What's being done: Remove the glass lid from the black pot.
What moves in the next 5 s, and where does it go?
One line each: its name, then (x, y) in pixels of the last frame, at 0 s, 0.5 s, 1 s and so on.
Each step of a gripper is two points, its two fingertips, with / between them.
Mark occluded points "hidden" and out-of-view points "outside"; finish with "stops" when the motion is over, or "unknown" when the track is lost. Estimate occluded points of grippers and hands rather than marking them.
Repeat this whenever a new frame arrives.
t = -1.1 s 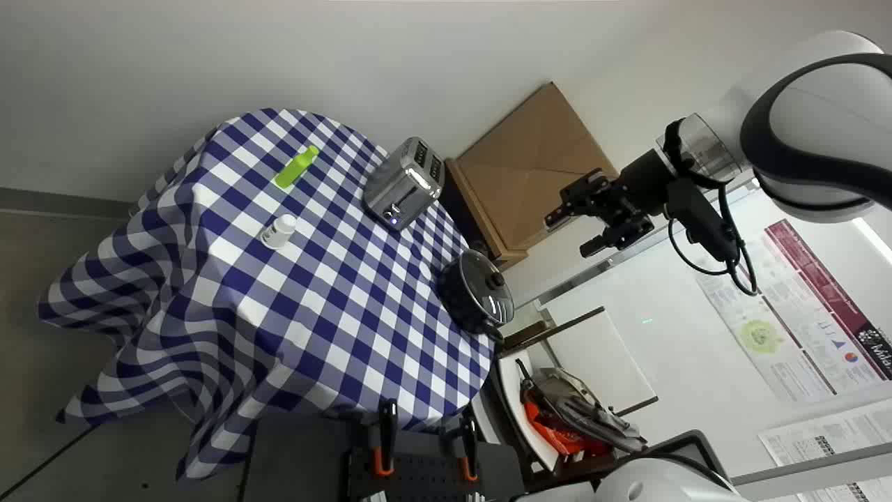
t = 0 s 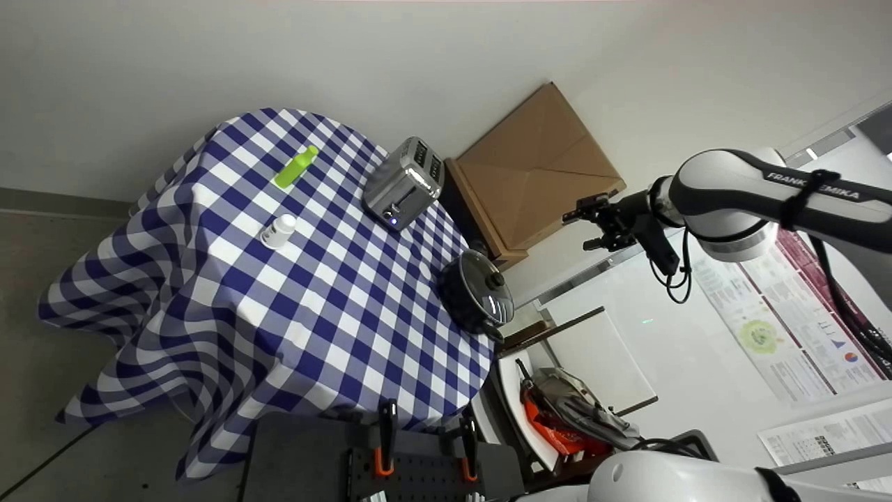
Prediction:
glass lid: (486, 286) (486, 286) (486, 286) (486, 286) (486, 286) (486, 286) (486, 286) (486, 286) (496, 268) (491, 252) (435, 264)
gripper: (584, 246)/(563, 223) (563, 248)/(545, 227) (547, 268)/(528, 248) (535, 285)/(517, 266) (524, 288)/(505, 270) (518, 286)/(499, 270) (511, 291)/(493, 278) (504, 286)/(493, 278) (517, 267)/(506, 259) (513, 250)/(502, 242) (453, 258)/(440, 254)

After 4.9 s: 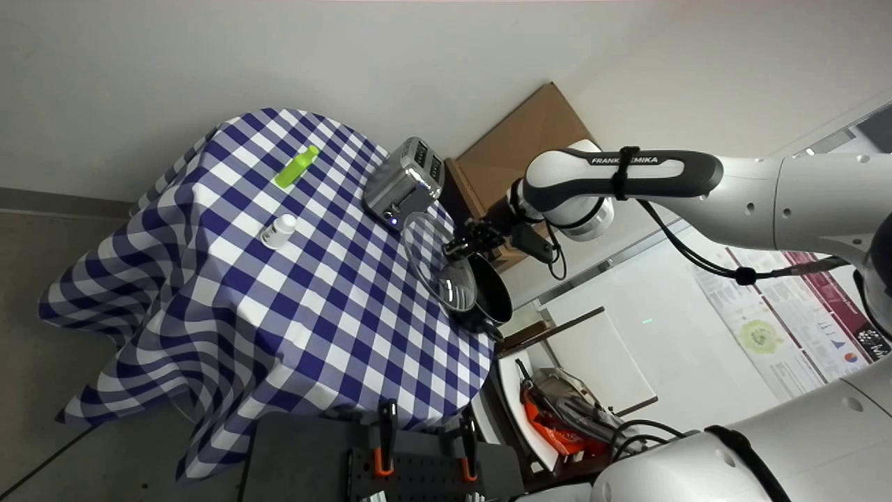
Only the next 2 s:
glass lid: (439, 261) (416, 282) (407, 303) (401, 311) (400, 312)
gripper: (459, 256)/(446, 252) (433, 278)/(420, 276) (425, 298)/(411, 299) (426, 297)/(406, 298) (454, 273)/(429, 261)

